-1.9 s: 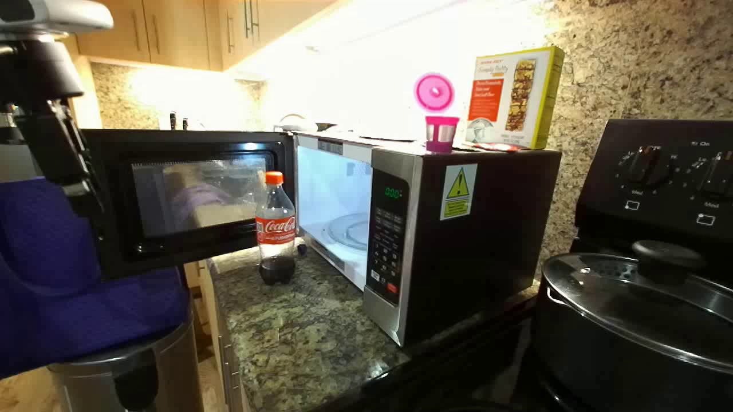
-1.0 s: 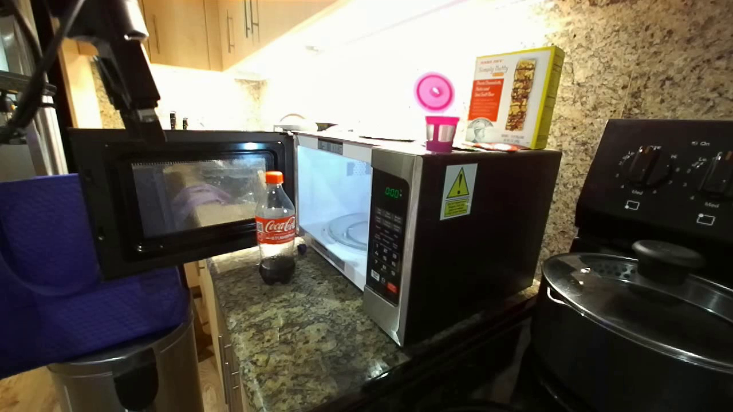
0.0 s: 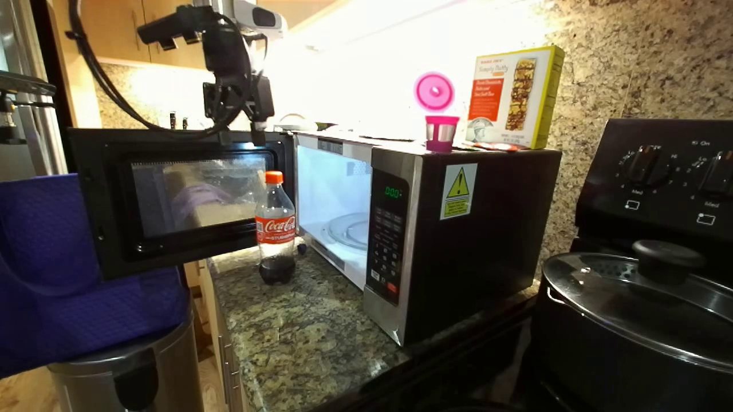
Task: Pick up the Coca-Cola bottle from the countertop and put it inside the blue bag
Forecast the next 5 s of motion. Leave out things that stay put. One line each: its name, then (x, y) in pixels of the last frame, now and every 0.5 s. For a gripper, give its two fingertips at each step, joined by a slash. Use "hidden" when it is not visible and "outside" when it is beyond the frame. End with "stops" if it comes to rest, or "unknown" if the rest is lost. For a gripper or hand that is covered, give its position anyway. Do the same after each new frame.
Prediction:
Coca-Cola bottle: (275, 229) (275, 229) (275, 229) (274, 228) (277, 224) (264, 185) (208, 107) (122, 40) (103, 27) (106, 34) (108, 41)
gripper: (257, 147)/(227, 146) (292, 169)/(257, 167) (292, 179)/(256, 173) (282, 185)/(263, 180) (281, 185)/(267, 181) (278, 140)/(262, 138) (190, 32)/(174, 37) outside outside outside outside

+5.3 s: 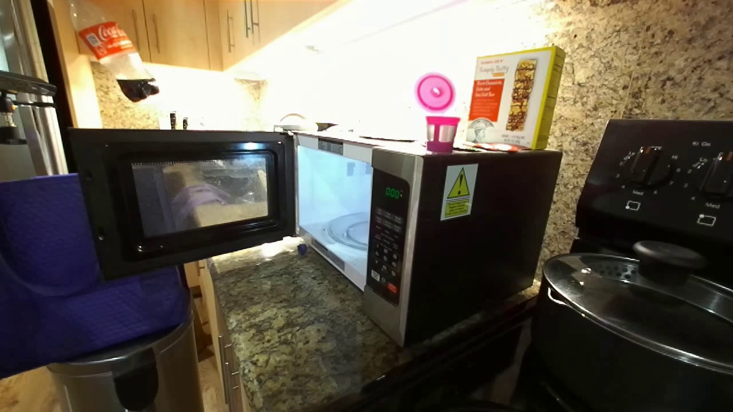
Coca-Cola bottle: (110, 45) (91, 87) (65, 116) (81, 144) hidden hidden hidden hidden hidden hidden hidden
gripper: outside (84, 39)/(63, 37) (74, 73)/(52, 66) (92, 106)/(71, 100) (114, 139)/(95, 135) (117, 165)/(98, 161) (126, 181)/(109, 179) (135, 199)/(118, 196) (148, 199)/(117, 195) (160, 174)/(118, 170) (153, 118)/(109, 119)

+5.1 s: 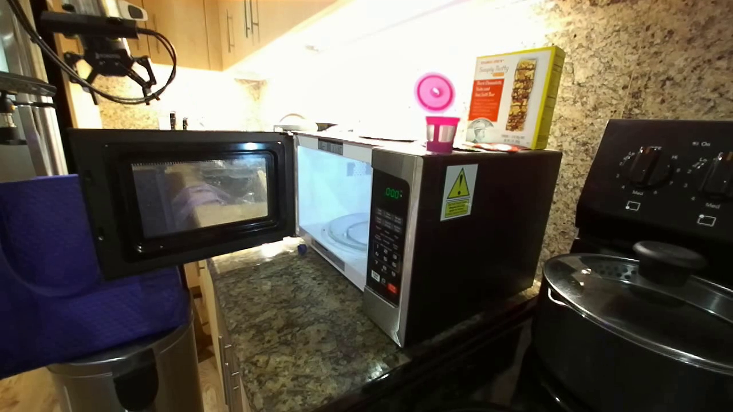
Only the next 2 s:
gripper: (146, 103)/(100, 103) (106, 20)/(48, 14) outside outside (108, 35)/(87, 33)

